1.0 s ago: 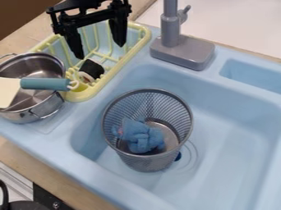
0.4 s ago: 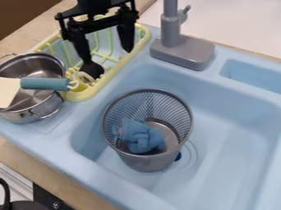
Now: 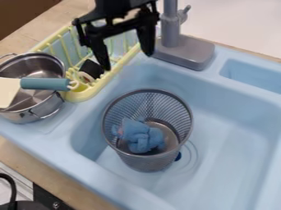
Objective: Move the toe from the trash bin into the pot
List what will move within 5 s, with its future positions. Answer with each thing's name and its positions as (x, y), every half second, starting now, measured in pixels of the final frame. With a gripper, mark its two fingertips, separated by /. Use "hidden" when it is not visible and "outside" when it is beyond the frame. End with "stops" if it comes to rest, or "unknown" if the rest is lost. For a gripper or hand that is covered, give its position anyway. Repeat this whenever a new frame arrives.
blue plush toy: (139, 136) (139, 136) (139, 136) (139, 136) (139, 136) (140, 136) (140, 135) (143, 116) (158, 83) (125, 46) (77, 30)
black robot gripper: (108, 70)/(149, 56) (118, 111)/(158, 88) (128, 148)/(156, 113) (140, 147)/(158, 109) (149, 143)/(161, 107) (147, 151)/(157, 119) (147, 146)/(151, 129) (150, 125)/(154, 109) (160, 90)/(166, 77) (125, 51)/(134, 39) (76, 34)/(85, 23)

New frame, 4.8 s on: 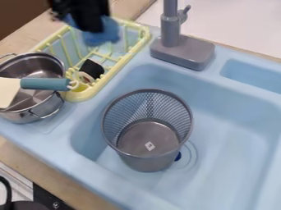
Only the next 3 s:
blue plush toy: (93, 28) (57, 35) (39, 49) (28, 54) (29, 55) (31, 64) (32, 72)
black robot gripper: (94, 32)/(102, 21) (56, 38)/(64, 27) (39, 52)/(46, 41) (27, 58)/(35, 46) (26, 61)/(37, 45) (21, 67)/(36, 44) (24, 69)/(42, 40)

